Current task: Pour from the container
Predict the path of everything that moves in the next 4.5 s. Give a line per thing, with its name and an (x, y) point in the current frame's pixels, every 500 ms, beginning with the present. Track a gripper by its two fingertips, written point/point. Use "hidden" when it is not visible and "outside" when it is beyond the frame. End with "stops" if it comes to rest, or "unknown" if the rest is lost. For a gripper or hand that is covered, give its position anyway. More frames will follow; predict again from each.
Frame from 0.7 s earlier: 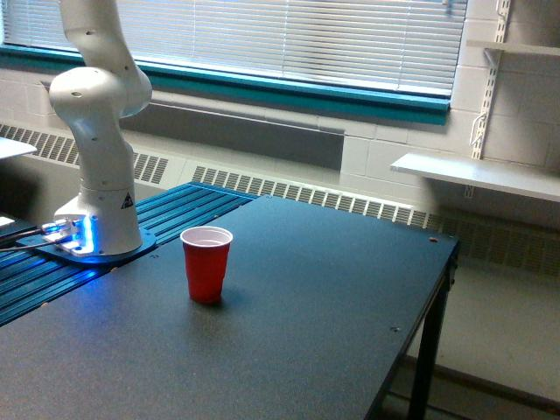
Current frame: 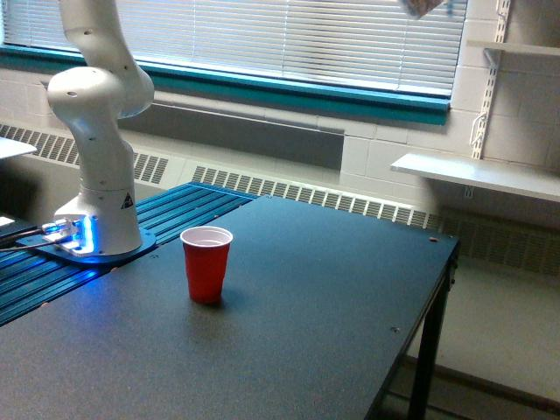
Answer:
clear plastic cup: (429, 1) (379, 5) (329, 33) (278, 78) (229, 120) (197, 142) (176, 152) (164, 155) (166, 159) (170, 167)
red plastic cup: (207, 264) (207, 264) (207, 264) (207, 264) (207, 264) (207, 264) (207, 264) (207, 264) (209, 264) (219, 265)
small reddish beads: (421, 4) (366, 12) (314, 42) (263, 88) (213, 130) (180, 148) (160, 157) (151, 161) (165, 171) (189, 187)
gripper: outside outside (326, 46)/(327, 47) (276, 99)/(277, 100) (230, 123)/(232, 123) (197, 145)/(199, 145) (174, 154)/(175, 154) (162, 156)/(164, 156) (165, 160)/(166, 159) (169, 168)/(170, 167)

